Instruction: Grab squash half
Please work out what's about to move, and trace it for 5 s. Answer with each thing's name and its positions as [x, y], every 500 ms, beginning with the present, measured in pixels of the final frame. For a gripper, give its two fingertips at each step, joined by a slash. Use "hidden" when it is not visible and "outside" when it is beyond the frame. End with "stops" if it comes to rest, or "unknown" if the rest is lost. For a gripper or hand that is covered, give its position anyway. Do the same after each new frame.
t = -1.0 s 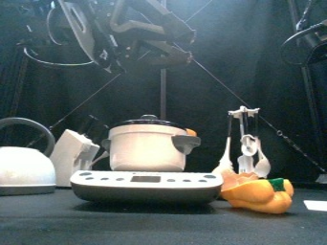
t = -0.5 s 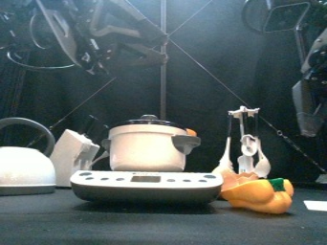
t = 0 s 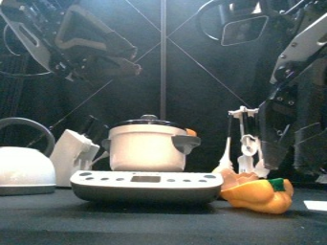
yellow squash half: [257, 195] [254, 194] [251, 194] [244, 193] [234, 192] [223, 190] [222, 190] [222, 190] [222, 190] [232, 181] [244, 171]
white toy cooktop: [147, 187] [147, 187] [147, 187] [144, 187] [137, 187] [131, 187] [129, 187] stops
white pot with lid: [149, 145] [149, 145] [149, 145] [148, 145] [146, 144] [143, 144] stops
left gripper: [136, 52]/[140, 70] [120, 62]/[126, 79] [118, 64]/[123, 82] [113, 66]/[119, 85] [106, 67]/[113, 88] [99, 68]/[106, 91] [93, 70]/[102, 93] [88, 73]/[99, 96] [83, 76]/[95, 98] outside outside
right gripper: [271, 169]/[313, 174] [262, 184]/[270, 186] [251, 192]/[257, 200] [244, 196]/[248, 206] [242, 192]/[246, 200] [239, 189]/[244, 194] [233, 190]/[235, 195] [226, 193]/[226, 198] [220, 195]/[216, 202] [228, 187]/[225, 193] [240, 177]/[237, 181]

